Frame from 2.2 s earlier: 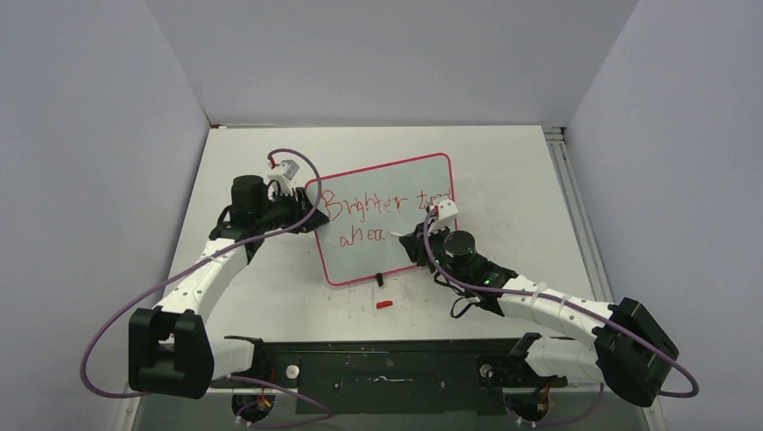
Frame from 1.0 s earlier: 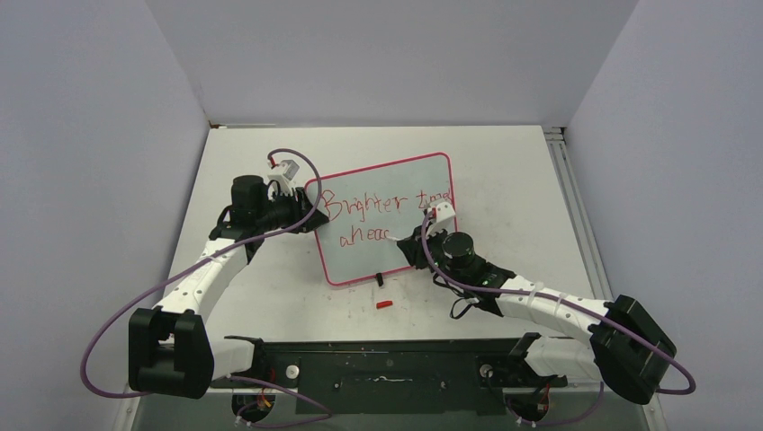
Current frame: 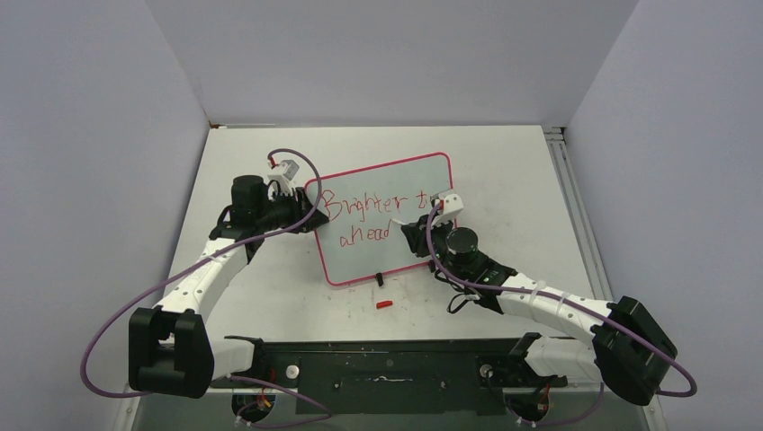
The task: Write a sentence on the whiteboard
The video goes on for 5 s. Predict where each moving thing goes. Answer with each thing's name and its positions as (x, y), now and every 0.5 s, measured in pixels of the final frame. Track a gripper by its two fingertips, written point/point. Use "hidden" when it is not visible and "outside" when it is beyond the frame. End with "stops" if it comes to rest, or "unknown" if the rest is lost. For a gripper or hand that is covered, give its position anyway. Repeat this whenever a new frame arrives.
white marker pen: (414, 230) (413, 232) (414, 238) (418, 242) (422, 242) (424, 240) (427, 233) (426, 224) (435, 224) (444, 230) (453, 227)
robot's left gripper: (320, 217)/(328, 218) (320, 217)/(328, 218) (320, 217)/(328, 218) (320, 217)/(328, 218) (320, 217)/(328, 218) (320, 217)/(328, 218) (318, 217)/(329, 219) (296, 219)/(322, 223) (297, 225)/(324, 237) (364, 287)/(382, 308) (375, 301)/(388, 316)
robot's right gripper: (405, 225)/(409, 224) (403, 230)/(407, 229) (405, 237)/(409, 236) (410, 240)/(414, 239) (414, 238)/(418, 237) (414, 238)/(418, 237) (417, 232)/(421, 230) (418, 221)/(422, 219) (425, 217)/(430, 215) (435, 224)/(440, 223) (447, 224)/(452, 223)

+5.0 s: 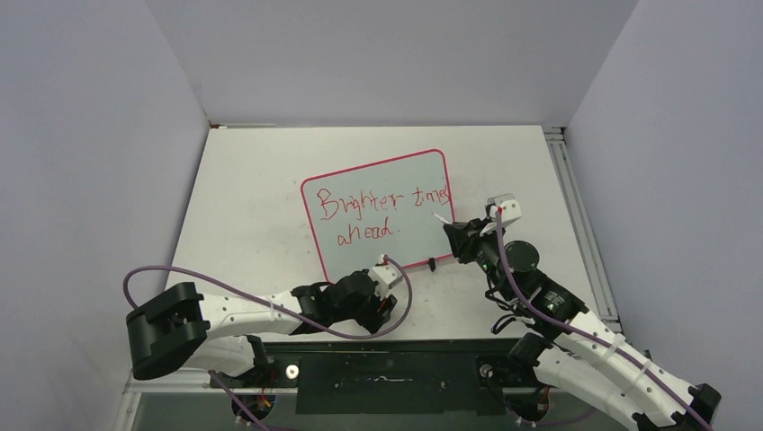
white marker pen: (453, 227) (452, 229) (451, 229) (448, 230) (452, 215) (434, 216) (409, 238) (402, 244) stops
red marker cap: (384, 305) hidden hidden hidden (383, 260) (365, 249) (366, 255) stops
robot's left gripper: (376, 301)/(389, 316) (374, 300)/(385, 312) (380, 300)/(386, 308) (385, 301)/(388, 305) (382, 285)/(385, 289) (350, 237)/(353, 241) (360, 255)/(362, 259) stops
robot's right gripper: (447, 224)/(452, 223) (445, 225)/(450, 224) (444, 226)/(449, 225) (442, 227)/(447, 225) (443, 222)/(448, 221) (433, 210)/(437, 208) (407, 237)/(409, 235) (404, 243)/(405, 241) stops

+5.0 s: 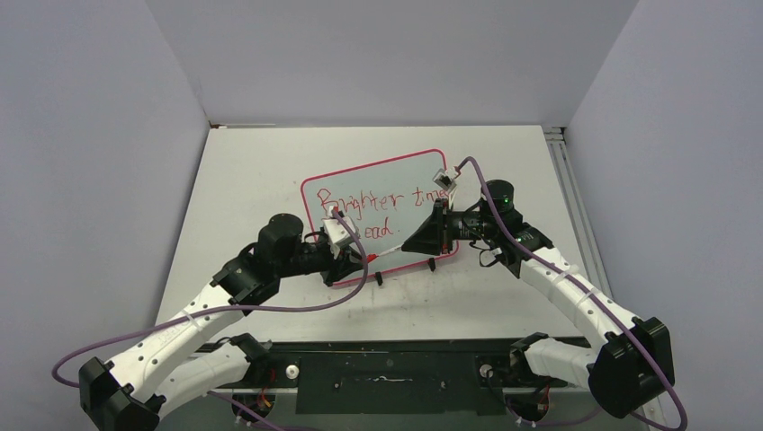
white marker pen: (399, 246) (399, 246) (399, 246) (399, 246) (403, 244) (401, 246) (400, 246) (398, 248) (397, 250) (394, 253) (390, 258)
robot's right gripper: (402, 246)/(404, 244) (402, 245)/(403, 243) (402, 248)/(402, 246) (401, 248)/(402, 246) (404, 243)/(405, 241) (402, 247)/(403, 244) (402, 247)/(403, 244) (400, 248)/(401, 246) (398, 249)/(399, 246) (393, 254)/(394, 252) (384, 261)/(384, 259)

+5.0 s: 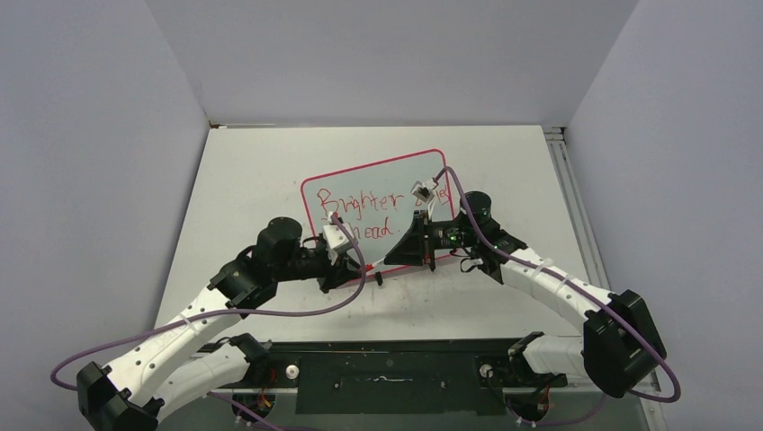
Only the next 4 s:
white marker pen: (390, 258) (388, 258) (387, 259) (392, 267) (414, 276) (430, 284) (432, 289) stops
red marker cap: (366, 268) (363, 269) (362, 270) (372, 279) (396, 287) (410, 288) stops
robot's left gripper: (361, 267)/(363, 272) (358, 268)/(360, 272) (359, 270)/(361, 275) (354, 247)/(365, 270) (283, 201)/(316, 210) (238, 207)/(276, 200) (218, 210)/(257, 198) (204, 215)/(243, 199) unknown
robot's right gripper: (384, 261)/(384, 259) (380, 261)/(380, 259) (378, 262)/(379, 260) (380, 271)/(382, 269) (413, 286)/(417, 284) (425, 282)/(437, 280) (431, 258)/(464, 257) (463, 205)/(502, 206) unknown

